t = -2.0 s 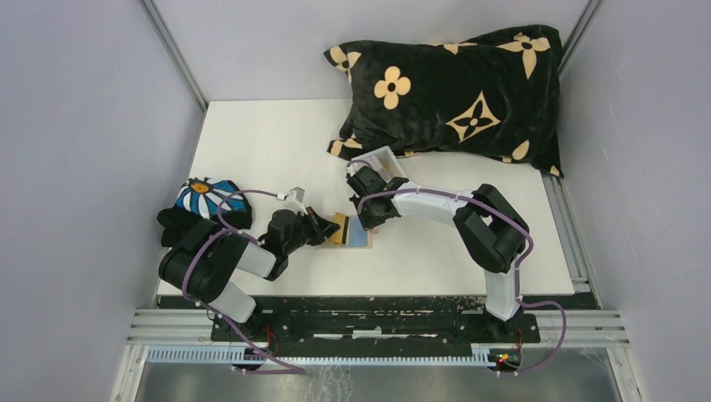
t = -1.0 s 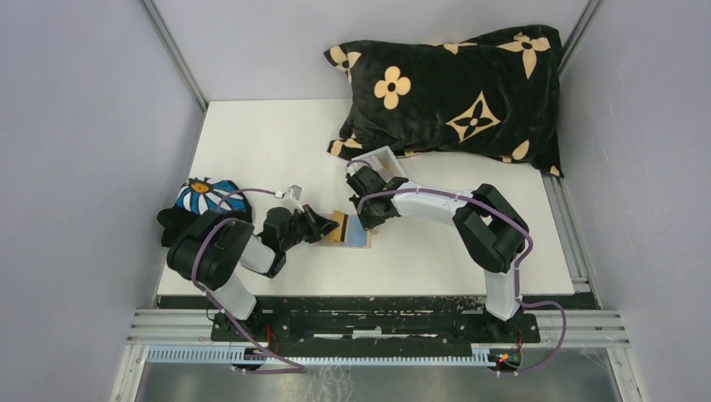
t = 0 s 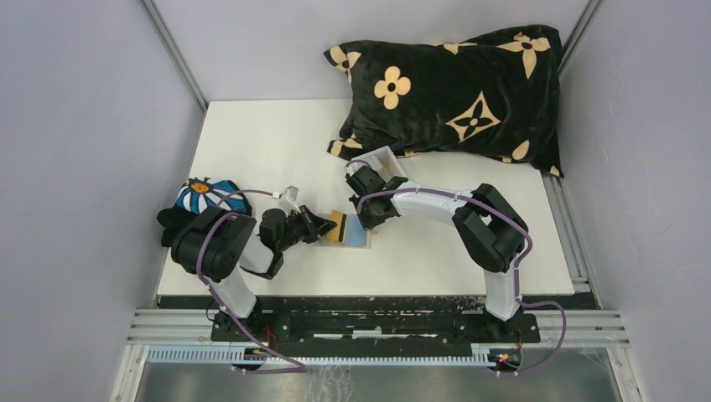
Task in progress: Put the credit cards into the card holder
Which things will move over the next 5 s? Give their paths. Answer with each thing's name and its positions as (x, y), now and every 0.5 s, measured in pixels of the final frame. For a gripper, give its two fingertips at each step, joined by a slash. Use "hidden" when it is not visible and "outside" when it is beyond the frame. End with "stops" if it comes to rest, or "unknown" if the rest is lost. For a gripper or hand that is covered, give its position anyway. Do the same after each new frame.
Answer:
robot's left gripper: (335, 222)/(335, 222) (336, 224)/(336, 224) (339, 226)/(339, 226) (339, 224)/(339, 224) (338, 224)/(338, 224) (338, 227)/(338, 227) (340, 225)/(340, 225) (341, 226)/(341, 226) (343, 228)/(343, 228) stops

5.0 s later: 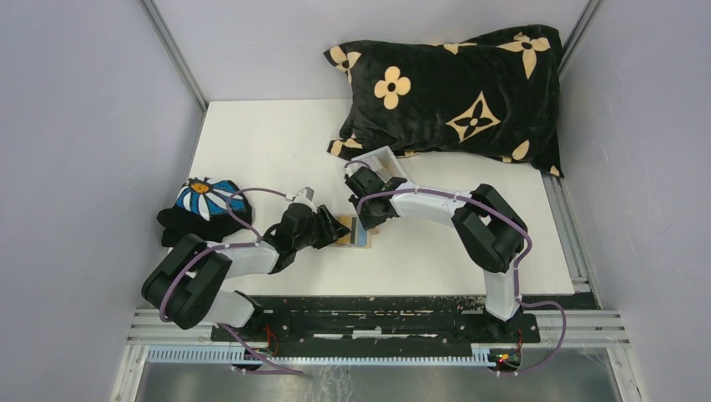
robot's left gripper: (338, 234)/(348, 229) (328, 233)/(338, 230) (324, 229)/(328, 228) (332, 215)/(332, 215) (334, 223)/(334, 223) (337, 228)/(337, 228) (339, 228)/(339, 228) (343, 228)/(343, 228) (346, 229)/(346, 229) (341, 210)/(342, 210) (312, 224)/(325, 221)

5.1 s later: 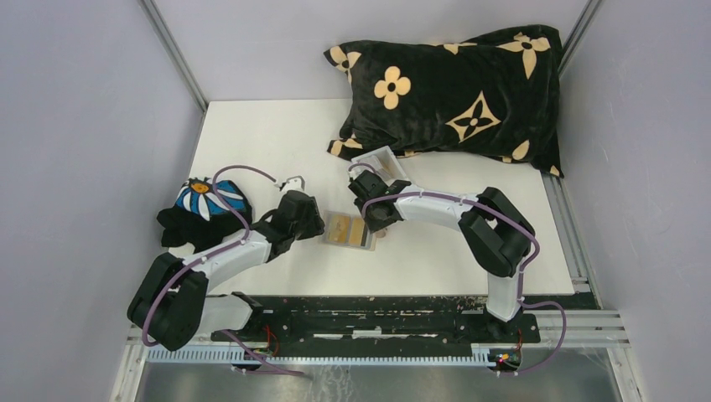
beige card holder: (350, 231) (350, 231) (351, 231) (351, 231) (355, 230) (358, 230) (361, 231) stops
robot's left gripper: (309, 226)/(322, 223) (313, 226)/(325, 223) (313, 231)/(324, 228) (311, 228)/(323, 224) (332, 222)/(339, 219) (338, 221)/(343, 218) (349, 218)/(353, 214) (363, 222)/(367, 219) (364, 237)/(367, 235) (357, 245)/(361, 243) (361, 243)/(365, 241)
robot's right gripper: (373, 228)/(379, 225) (379, 229)/(383, 227) (389, 239)/(389, 239) (389, 239)/(389, 239) (389, 239)/(389, 239) (389, 239)/(389, 239) (389, 239)/(389, 239) (389, 239)/(389, 239) (389, 237)/(391, 236) (388, 234)/(391, 233) (385, 229)/(392, 227)

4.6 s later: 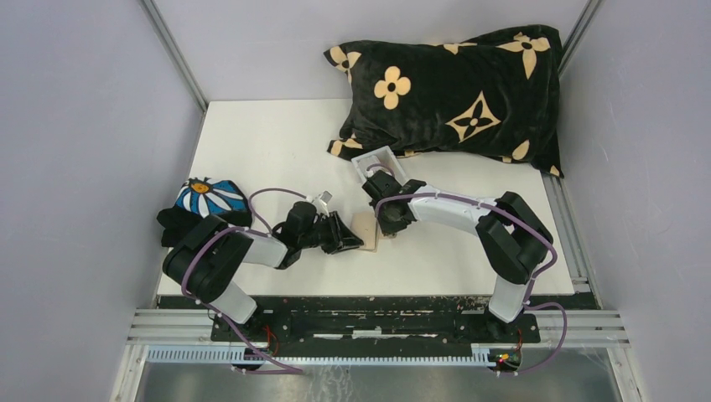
robot's left gripper: (358, 243)/(362, 241) (361, 243)/(366, 241) (360, 243)/(364, 242) (358, 244)/(362, 244) (358, 245)/(362, 244) (353, 245)/(359, 244) (342, 237)/(353, 236) (332, 228)/(340, 226) (335, 228)/(338, 227) (342, 227)/(344, 226) (346, 229)/(348, 229)
robot's right gripper: (387, 232)/(391, 231) (383, 226)/(391, 224) (387, 231)/(395, 230) (385, 229)/(390, 229) (388, 229)/(388, 229) (384, 227)/(384, 227) (379, 224)/(379, 224) (378, 224)/(378, 224) (376, 224)/(376, 224) (368, 224)/(368, 224) (367, 228)/(367, 228)

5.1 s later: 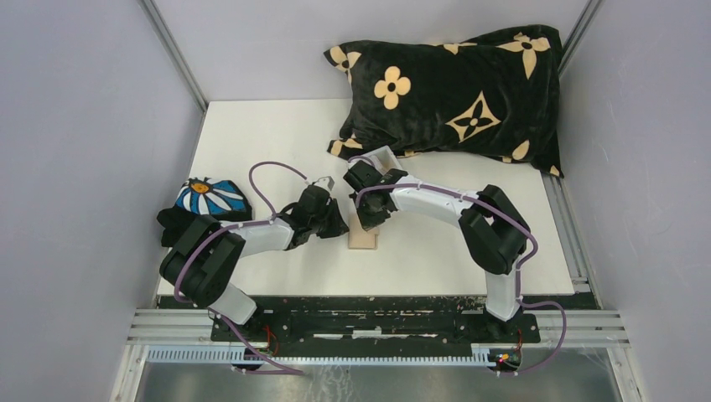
robot's left gripper: (346, 229)/(348, 229) (346, 229)/(348, 229) (346, 229)/(348, 229) (347, 229)/(349, 229) (347, 230)/(349, 229) (347, 230)/(349, 229) (347, 230)/(349, 229) (344, 228)/(350, 227) (338, 216)/(347, 215) (307, 188)/(334, 184) (280, 188)/(307, 179)
robot's right gripper: (366, 228)/(366, 228) (367, 228)/(367, 228) (366, 228)/(366, 228) (364, 229)/(365, 228) (364, 229)/(365, 229) (365, 228)/(365, 228) (362, 231)/(362, 231) (357, 226)/(362, 224) (362, 209)/(369, 207) (420, 179)/(439, 177) (442, 181)/(474, 181)

